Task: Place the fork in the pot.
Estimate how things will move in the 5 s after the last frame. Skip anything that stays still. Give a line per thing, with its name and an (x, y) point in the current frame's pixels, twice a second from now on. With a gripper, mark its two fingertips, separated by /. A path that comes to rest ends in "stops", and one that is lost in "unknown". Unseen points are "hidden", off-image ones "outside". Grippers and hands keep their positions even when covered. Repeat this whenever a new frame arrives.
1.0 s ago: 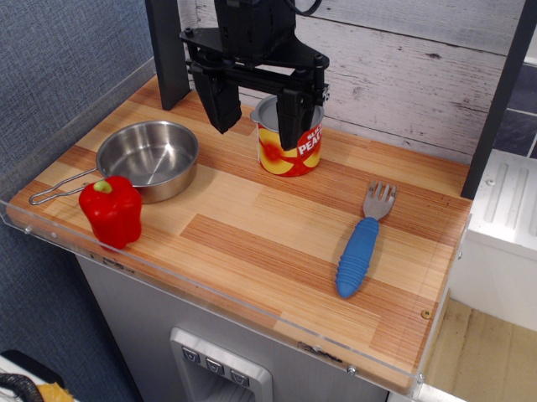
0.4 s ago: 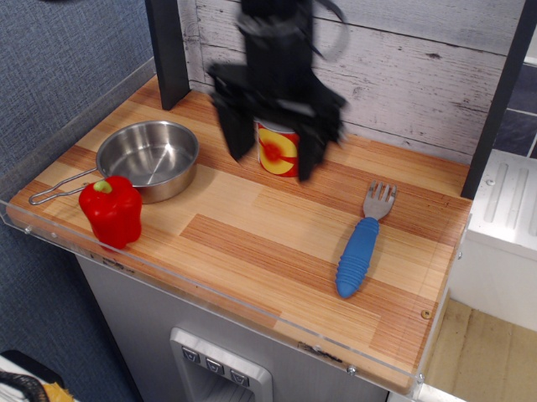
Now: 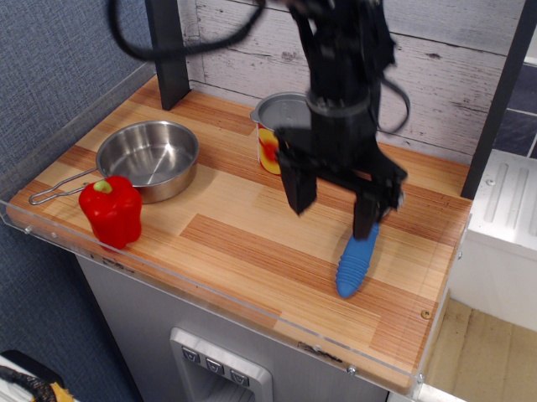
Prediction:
blue-handled fork: (364, 239) (364, 239) (364, 239) (361, 235) (331, 213) (233, 185) (182, 168) (172, 157) (165, 152) (166, 162) (169, 169)
black robot gripper: (300, 212)/(362, 238) (330, 250)/(386, 277) (338, 255)/(383, 276) (338, 252)/(370, 271) (305, 242)/(342, 255) (217, 226)/(257, 223) (180, 214)/(217, 199) (177, 193)/(209, 174) (171, 180)/(201, 162) (164, 180)/(198, 160) (143, 182)/(197, 156)

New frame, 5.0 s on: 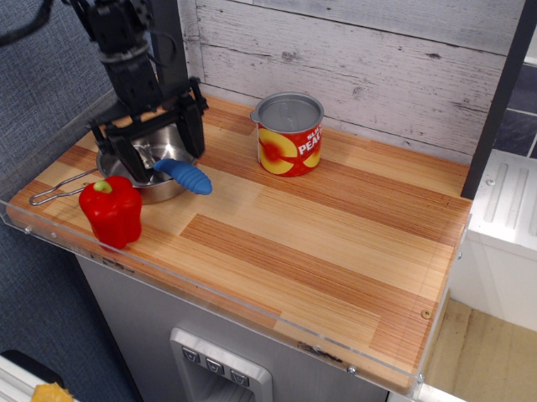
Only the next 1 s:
black robot gripper: (143, 182)/(197, 156) (137, 122)/(201, 114) (151, 62)/(212, 69)

